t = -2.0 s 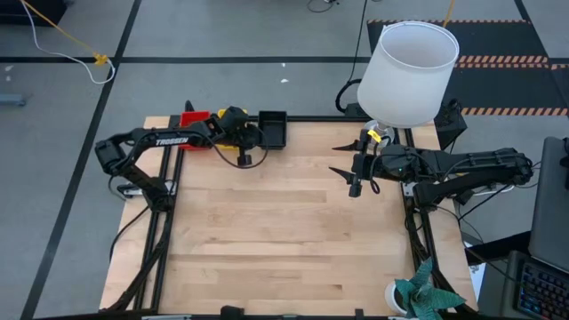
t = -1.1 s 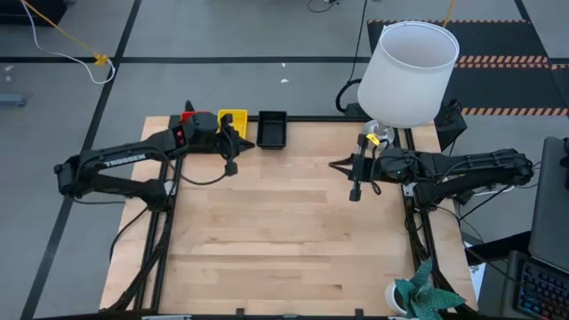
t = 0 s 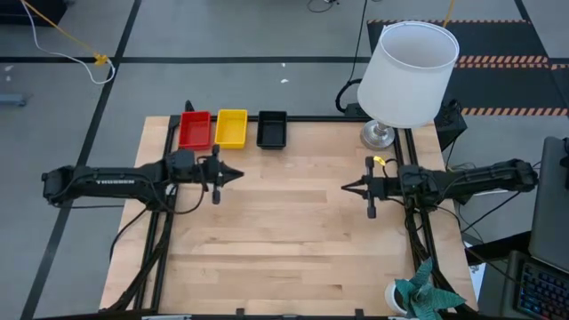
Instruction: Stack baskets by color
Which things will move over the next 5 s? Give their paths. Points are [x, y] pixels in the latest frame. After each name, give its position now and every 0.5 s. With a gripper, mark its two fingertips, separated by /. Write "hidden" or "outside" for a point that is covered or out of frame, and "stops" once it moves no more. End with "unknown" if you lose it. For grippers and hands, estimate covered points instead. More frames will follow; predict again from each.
robot's left gripper: [244, 174]/[244, 175] [239, 176]/[239, 178] [238, 184]/[238, 184] [235, 186]/[235, 186] [233, 190]/[233, 190] [233, 189]/[233, 189] [232, 189]/[232, 189] [226, 187]/[226, 187] [226, 189]/[226, 189] [222, 189]/[222, 189] [222, 193]/[222, 193]
robot's right gripper: [341, 187]/[341, 187] [344, 193]/[344, 193] [347, 194]/[347, 194] [350, 193]/[350, 193] [357, 190]/[357, 190] stops

